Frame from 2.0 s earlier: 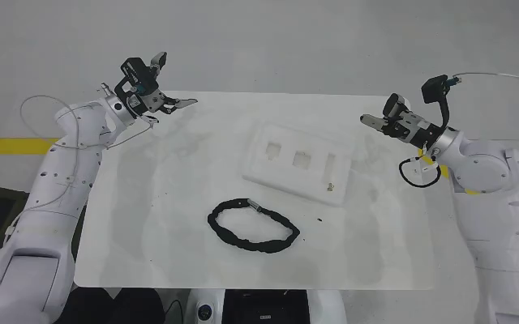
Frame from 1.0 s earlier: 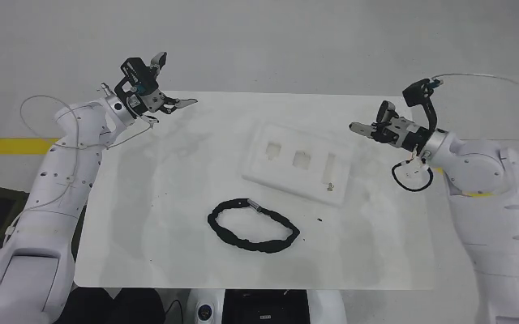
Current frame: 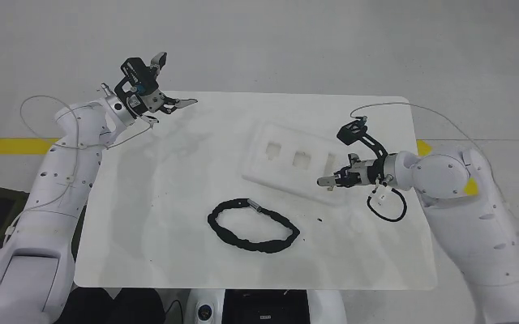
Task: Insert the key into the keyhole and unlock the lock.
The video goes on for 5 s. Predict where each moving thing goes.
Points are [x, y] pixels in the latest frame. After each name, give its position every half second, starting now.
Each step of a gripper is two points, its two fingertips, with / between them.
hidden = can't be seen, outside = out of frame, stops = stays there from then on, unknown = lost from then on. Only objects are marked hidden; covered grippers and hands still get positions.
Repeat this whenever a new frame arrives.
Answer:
robot's right gripper: [316, 184]/[345, 164] [311, 197]/[342, 175] [316, 195]/[332, 184] [319, 194]/[331, 186] [325, 189]/[328, 187] [328, 186]/[330, 184] [318, 190]/[344, 175] [317, 194]/[336, 181] [320, 187]/[335, 175] [316, 191]/[329, 180] [317, 192]/[325, 185]

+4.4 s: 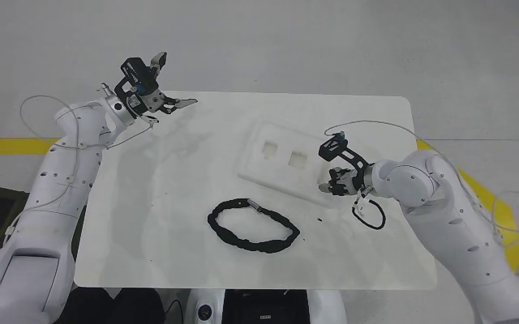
small brass key: hidden hidden hidden [325, 183] [321, 176] [316, 169] [323, 163] [332, 156] stops
robot's left gripper: [163, 52]/[197, 102] [163, 52]/[197, 102] [163, 52]/[197, 102] [163, 52]/[197, 102] [163, 52]/[197, 102] [163, 52]/[197, 102] [163, 52]/[197, 102] [199, 70]/[220, 126] [248, 129]/[246, 187] [256, 160]/[246, 213] [256, 162]/[246, 214]
robot's right gripper: [317, 190]/[330, 179] [317, 192]/[326, 184] [322, 186]/[324, 185] [327, 181]/[327, 181] [335, 167]/[335, 167] [319, 164]/[319, 164] [336, 154]/[336, 154] [340, 152]/[340, 152] stops

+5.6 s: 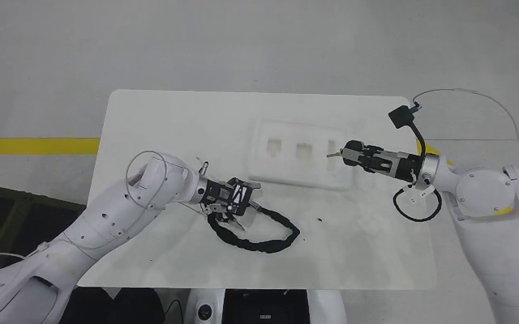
small brass key: [335, 155] [335, 155] [335, 155] [335, 155] [335, 155] [320, 166] [286, 185] [271, 186] [268, 187] stops
black chain lock: [253, 225] [253, 225] [253, 225] [253, 225] [254, 221] [254, 215] stops
robot's left gripper: [259, 182]/[241, 230] [260, 186]/[242, 229] [259, 188]/[245, 224] [258, 198]/[253, 212] [261, 195]/[260, 196] [259, 183]/[259, 184] stops
robot's right gripper: [340, 152]/[340, 152] [340, 152]/[340, 152] [340, 152]/[340, 152] [340, 152]/[340, 152] [340, 152]/[340, 152] [325, 162]/[325, 162] [287, 181]/[287, 181] [274, 183]/[274, 183] [272, 184]/[272, 184] stops

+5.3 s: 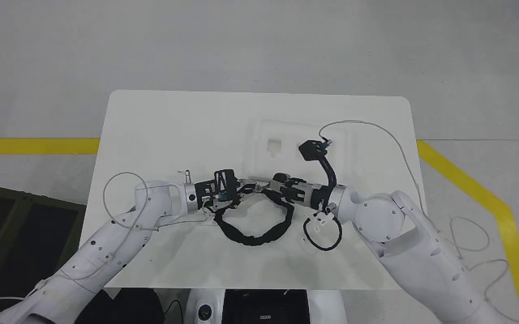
robot's right gripper: [268, 184]/[268, 183] [266, 183]/[267, 183] [267, 180]/[267, 180] [264, 184]/[265, 183] [261, 188]/[262, 188] [259, 188]/[259, 188] [255, 192]/[255, 192] [252, 189]/[261, 187] [256, 188]/[267, 185] [266, 191]/[271, 190] [266, 189]/[267, 189]

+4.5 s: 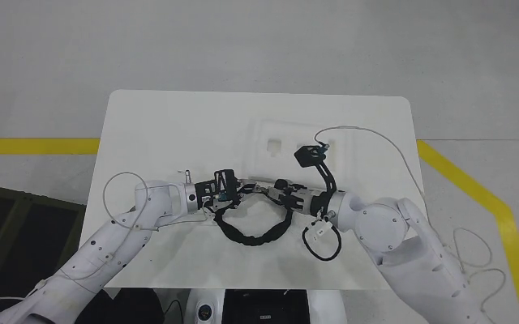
robot's right gripper: [266, 191]/[271, 190] [266, 189]/[267, 189] [261, 184]/[262, 184] [259, 185]/[260, 185] [254, 186]/[282, 179] [263, 192]/[284, 184] [271, 188]/[271, 188] stops

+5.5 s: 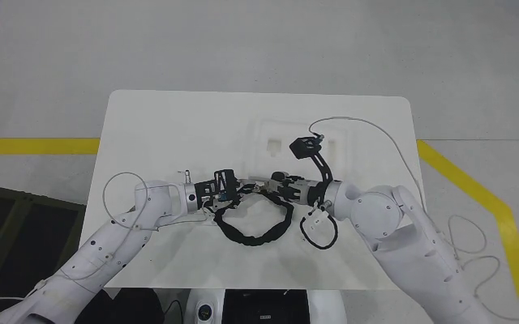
robot's right gripper: [267, 183]/[267, 183] [262, 183]/[262, 183] [261, 182]/[262, 182] [252, 182]/[274, 175] [274, 193]/[291, 167] [290, 204]/[302, 165] [289, 207]/[301, 165] [284, 219]/[290, 161] [275, 209]/[279, 165] [271, 200]/[273, 174] [267, 192]/[267, 184]

